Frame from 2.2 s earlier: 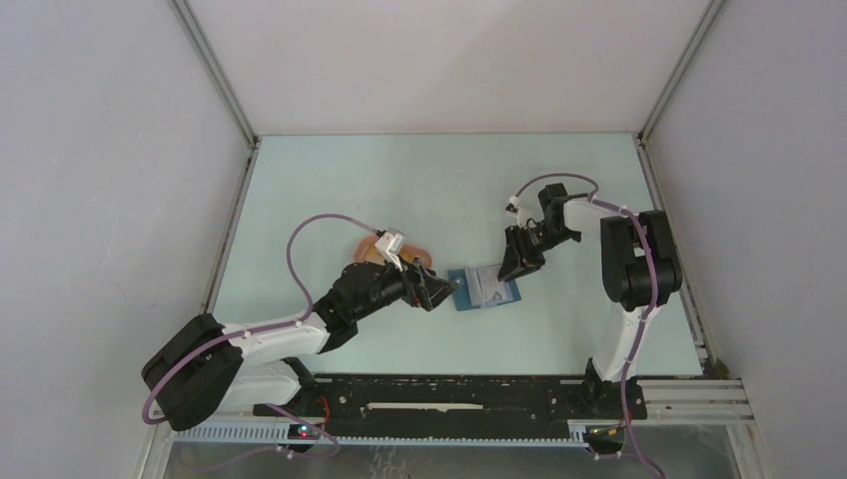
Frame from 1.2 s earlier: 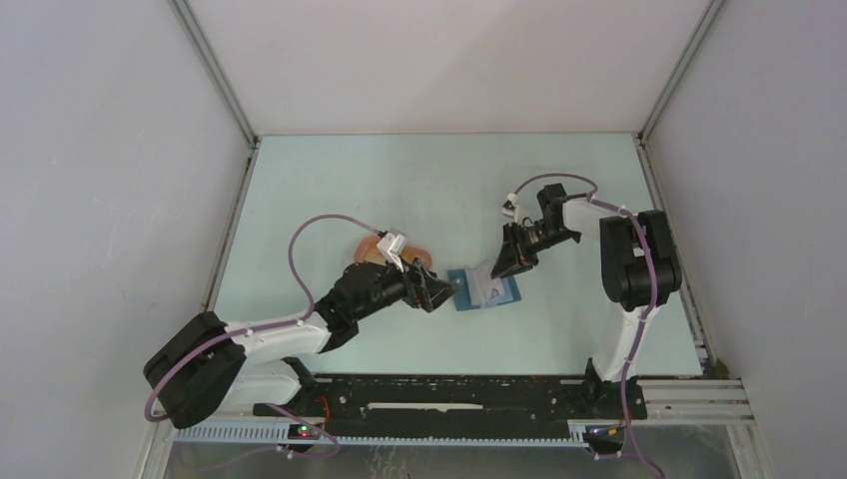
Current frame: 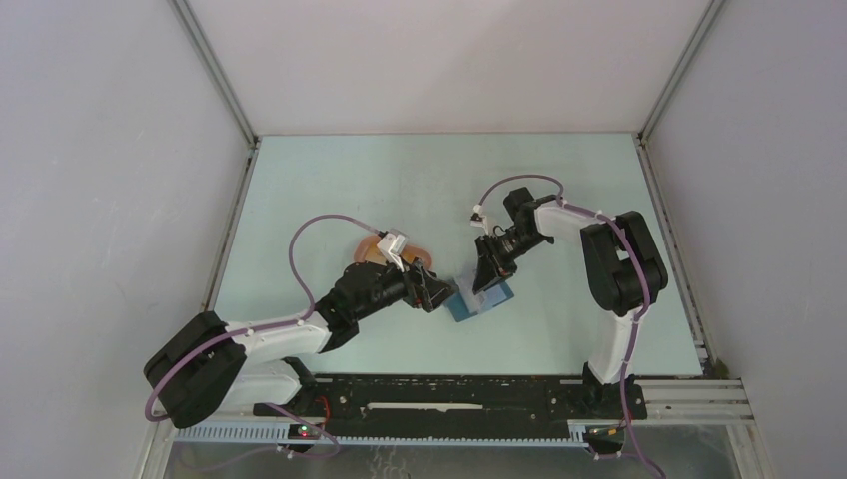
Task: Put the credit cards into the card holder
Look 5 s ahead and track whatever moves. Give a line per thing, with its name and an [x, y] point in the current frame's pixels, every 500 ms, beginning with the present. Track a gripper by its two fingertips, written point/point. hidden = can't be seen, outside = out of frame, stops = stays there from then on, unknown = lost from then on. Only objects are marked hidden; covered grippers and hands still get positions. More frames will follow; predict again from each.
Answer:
orange credit card: [385, 257] [386, 257] [392, 257] [395, 258] [396, 259] [395, 261] [394, 264] [394, 267] stops
robot's left gripper: [437, 275]/[457, 286] [437, 275]/[457, 286] [435, 276]/[454, 286] [432, 277]/[452, 287] [427, 279]/[448, 289] [419, 275]/[440, 284] [390, 271]/[415, 275] [381, 246]/[404, 254] [383, 255]/[402, 265] [386, 250]/[401, 258] [385, 249]/[395, 255]
robot's right gripper: [474, 291]/[478, 291] [470, 294]/[474, 293] [462, 304]/[467, 302] [463, 314]/[464, 313] [458, 315]/[461, 314] [463, 298]/[468, 294] [469, 289]/[474, 284] [475, 280]/[480, 275] stops

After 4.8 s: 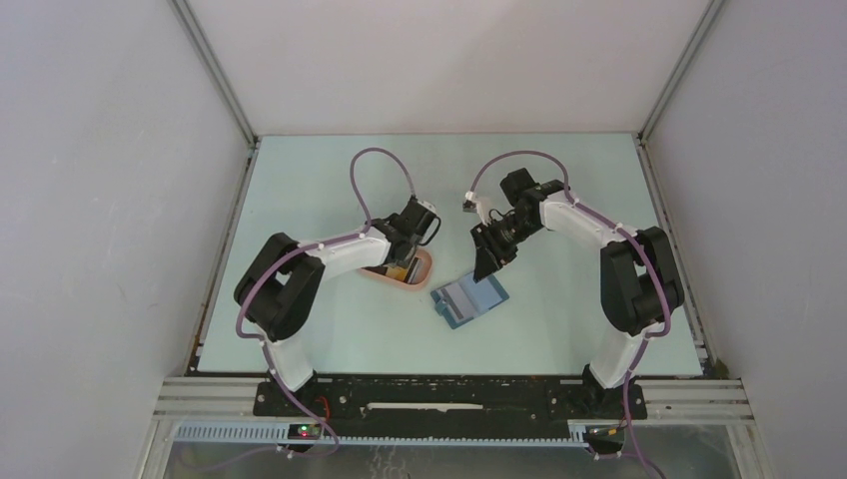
pink oval tray: [396, 266] [396, 266] [395, 266] [393, 265] [388, 263] [384, 262] [379, 261] [376, 261] [371, 260] [366, 259] [363, 259]
robot's left gripper: [386, 250]/[397, 256] [385, 249]/[395, 255] [384, 251]/[396, 257] [381, 254]/[389, 258] [373, 251]/[381, 255] [367, 249]/[373, 252] [364, 247]/[368, 249] [360, 247]/[363, 249] [356, 249]/[358, 250] [352, 248]/[352, 248] [350, 246]/[350, 246]

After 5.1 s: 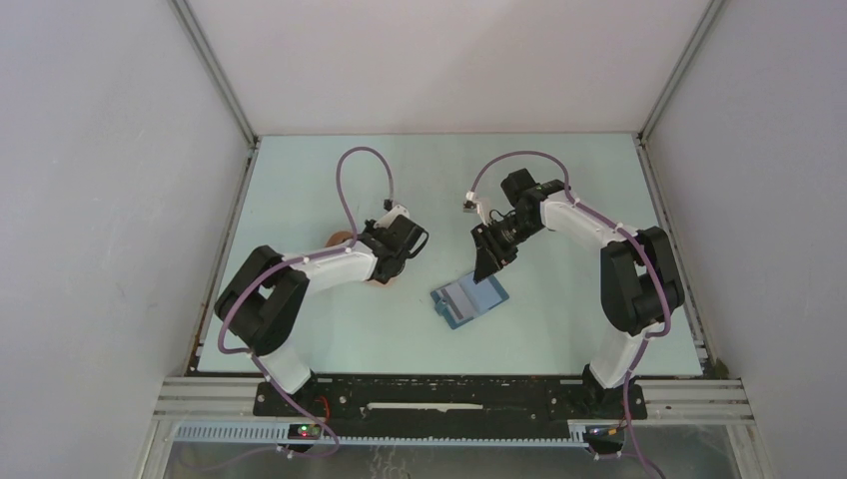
pink oval tray: [363, 259] [361, 259] [358, 259] [356, 259] [353, 259] [351, 258] [353, 259] [361, 261] [370, 263] [382, 264] [395, 264]
orange credit card: hidden hidden hidden hidden hidden hidden hidden hidden [371, 269] [381, 268] [391, 268]
robot's left gripper: [349, 247]/[349, 247] [345, 246]/[345, 246] [341, 243]/[344, 245] [336, 243]/[343, 247] [338, 245]/[339, 245] [342, 246]/[342, 246] [348, 251]/[355, 254] [374, 259]/[374, 259] [404, 269]/[404, 269] [439, 248]/[443, 249] [364, 242]/[395, 244]
robot's right gripper: [475, 280]/[480, 276] [475, 280]/[480, 276] [475, 280]/[480, 276] [475, 280]/[480, 276] [476, 279]/[480, 276] [476, 279]/[481, 275] [476, 279]/[481, 275] [477, 279]/[481, 275] [477, 279]/[482, 275] [483, 270]/[488, 266] [448, 265]/[451, 257]

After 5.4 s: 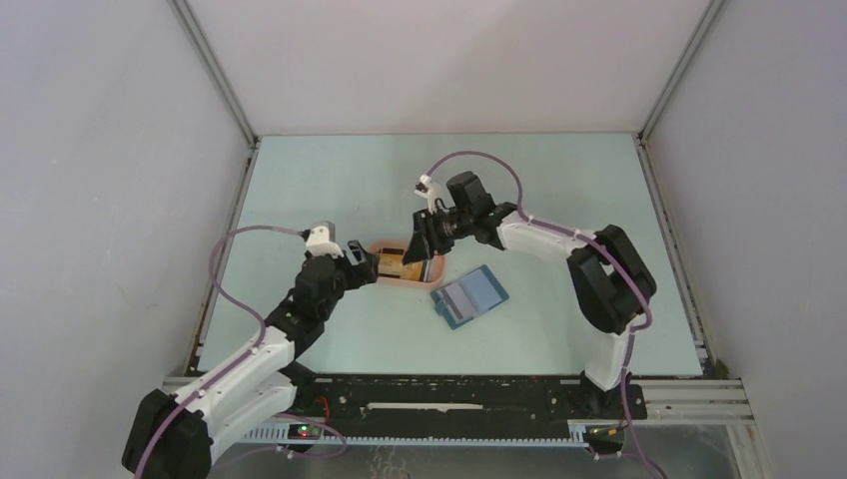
robot's left gripper: [349, 260]/[376, 255] [357, 262]/[373, 258] [363, 268]/[371, 266] [366, 270]/[372, 269] stops
robot's right gripper: [404, 261]/[412, 257] [397, 268]/[410, 268] [394, 263]/[408, 265] [395, 258]/[409, 259] [390, 259]/[403, 261] [386, 263]/[395, 266] [395, 261]/[405, 263] [391, 262]/[402, 264] [385, 259]/[394, 262] [392, 257]/[402, 260] [402, 250]/[413, 251]

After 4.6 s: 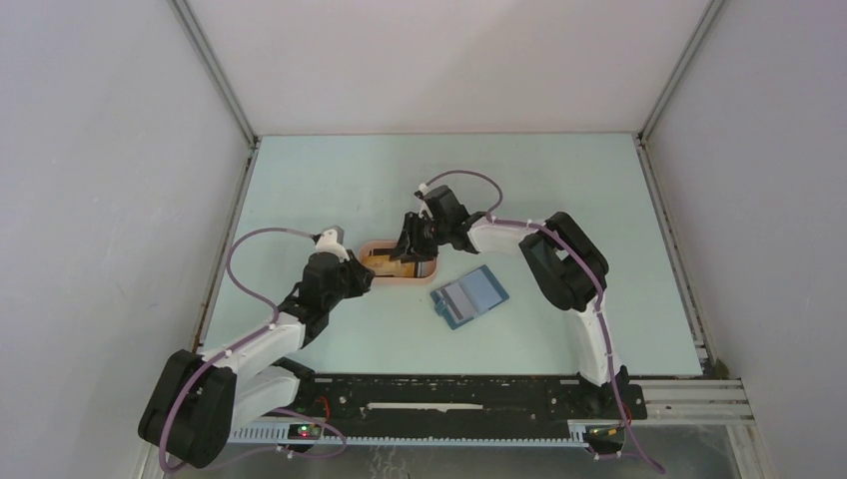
robot's left gripper: [370, 272]/[372, 272] [371, 270]/[372, 270] [366, 271]/[371, 269] [365, 269]/[371, 268] [369, 269]/[373, 268] [355, 261]/[372, 259] [340, 259]/[367, 252] [349, 268]/[366, 263] [360, 270]/[366, 268] stops
robot's right gripper: [393, 256]/[403, 259] [401, 246]/[413, 246] [405, 255]/[419, 254] [400, 255]/[413, 255] [401, 252]/[413, 253] [399, 218]/[413, 204] [395, 246]/[415, 232] [391, 253]/[417, 248] [387, 257]/[413, 254] stops

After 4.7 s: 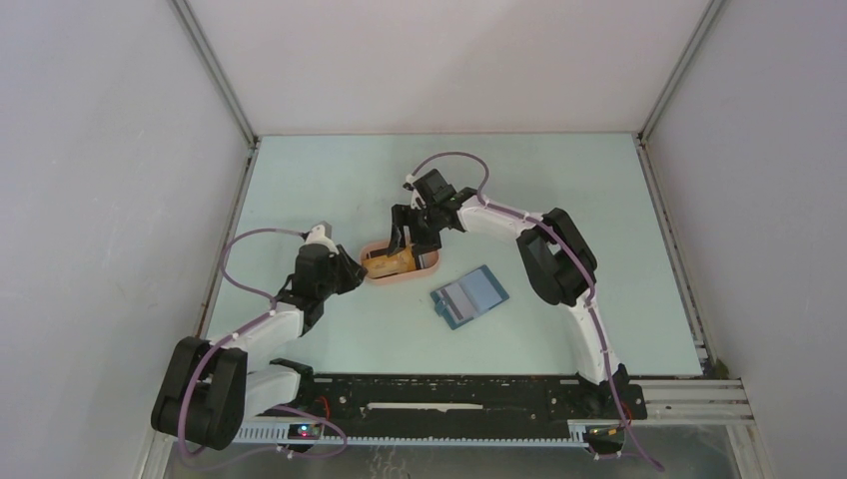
robot's right gripper: [388, 255]/[411, 255] [390, 251]/[409, 253] [378, 252]/[394, 254] [384, 258]/[401, 259] [389, 261]/[403, 263] [393, 256]/[405, 259] [399, 253]/[408, 255] [405, 252]/[410, 254] [407, 252]/[411, 253] [410, 252]/[413, 253] [414, 251]/[414, 251]

